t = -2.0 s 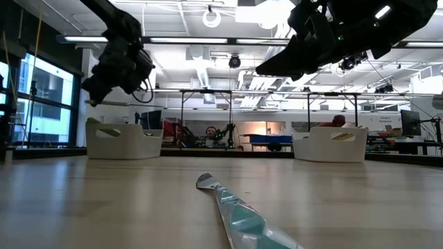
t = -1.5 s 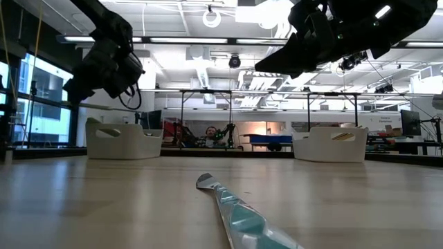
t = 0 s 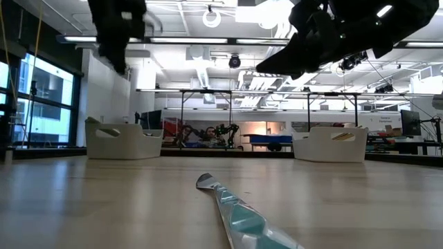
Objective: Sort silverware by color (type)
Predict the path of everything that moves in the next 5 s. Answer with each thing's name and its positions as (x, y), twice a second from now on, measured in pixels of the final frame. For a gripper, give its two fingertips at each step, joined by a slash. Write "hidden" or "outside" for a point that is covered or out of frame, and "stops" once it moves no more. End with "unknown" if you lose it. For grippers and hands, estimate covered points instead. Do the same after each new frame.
knife with teal patterned handle: (237, 212) (237, 212) (237, 212) (237, 212) (237, 212) (240, 207) (247, 198) (253, 188) (243, 186) (249, 177) (276, 172)
robot's left gripper: (121, 76)/(122, 75) (148, 33)/(148, 33) (161, 44)/(160, 43) (156, 44)/(156, 44) (156, 45)/(156, 45) (156, 47)/(156, 47) (155, 50)/(155, 50) (156, 51)/(156, 51) stops
robot's right gripper: (256, 69)/(256, 69) (264, 59)/(264, 59) (257, 67)/(254, 71) (242, 116)/(227, 114) (196, 144)/(195, 144) (199, 181)/(199, 181) (223, 165)/(223, 165) (260, 158)/(238, 152) (258, 185)/(232, 177) (256, 181)/(250, 180) (264, 177)/(263, 177)

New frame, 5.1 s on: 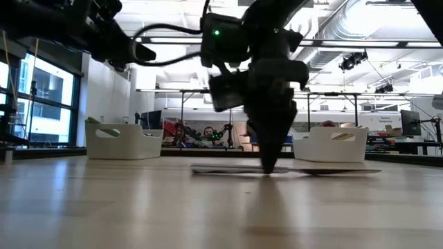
knife with teal patterned handle: (282, 171) (305, 80) (373, 45) (429, 55) (435, 80) hidden hidden hidden hidden hidden hidden
robot's left gripper: (156, 55)/(155, 55) (155, 61)/(155, 61) (154, 64)/(154, 64) (154, 64)/(154, 64) (154, 64)/(154, 64) (153, 65)/(153, 65) (152, 59)/(151, 59) (144, 57)/(144, 57) (144, 65)/(144, 65) (133, 64)/(133, 64) (125, 68)/(125, 68)
robot's right gripper: (268, 172)/(268, 172) (270, 85)/(270, 85) (361, 22)/(361, 22) outside outside outside (419, 39)/(418, 40) (308, 63)/(308, 63) (287, 53)/(287, 53) (286, 56)/(286, 56) (314, 63)/(314, 63)

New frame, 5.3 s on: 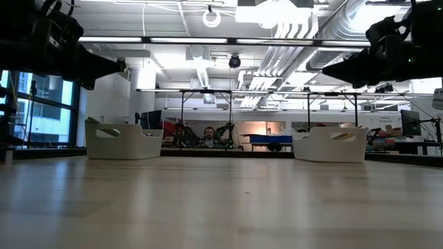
robot's right gripper: (322, 71)/(322, 71) (332, 64)/(332, 64) (335, 70)/(335, 70) (335, 83)/(335, 83) stops

